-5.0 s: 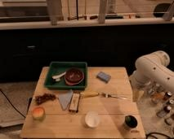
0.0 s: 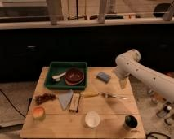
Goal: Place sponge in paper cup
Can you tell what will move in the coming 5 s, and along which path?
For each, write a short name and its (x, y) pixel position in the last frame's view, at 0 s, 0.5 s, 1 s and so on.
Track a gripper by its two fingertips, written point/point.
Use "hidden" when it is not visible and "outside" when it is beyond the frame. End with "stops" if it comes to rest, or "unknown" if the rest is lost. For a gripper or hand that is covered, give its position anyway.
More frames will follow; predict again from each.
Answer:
robot's right gripper: (123, 88)/(113, 73) (122, 88)/(113, 73) (121, 87)/(113, 73) (120, 87)/(112, 73) (119, 87)/(111, 73) (117, 87)/(110, 73) (111, 85)/(107, 71) (107, 85)/(108, 71) (105, 83)/(110, 71) (104, 82)/(109, 71) (102, 83)/(107, 72)

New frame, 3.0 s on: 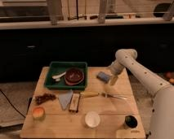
blue-gray sponge: (104, 77) (104, 77) (104, 77) (104, 77) (104, 77) (105, 79) (106, 81) (107, 82) (108, 84) (109, 86) (110, 88)
robot's right gripper: (111, 85)/(107, 71) (107, 85)/(108, 71) (105, 83)/(110, 71) (104, 82)/(109, 71) (102, 83)/(107, 72) (103, 81)/(105, 76) (105, 75)/(105, 74) (106, 73)/(106, 72) (109, 75)/(109, 74) (111, 77)/(111, 76) (114, 81)/(114, 80)

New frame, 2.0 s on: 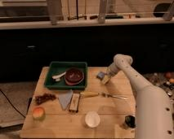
blue-gray sponge: (104, 77) (105, 79) (106, 81) (107, 82) (108, 84) (109, 86) (110, 88) (111, 89) (112, 91) (113, 93) (114, 95)
robot's right gripper: (102, 83)/(107, 72) (103, 81)/(105, 76) (105, 75)/(105, 74) (106, 73)/(106, 72) (109, 75)/(109, 74) (111, 77)/(111, 76) (114, 81)/(114, 80) (116, 85)/(116, 84) (118, 88)/(118, 87) (117, 92)/(117, 90) (117, 95)/(116, 94)

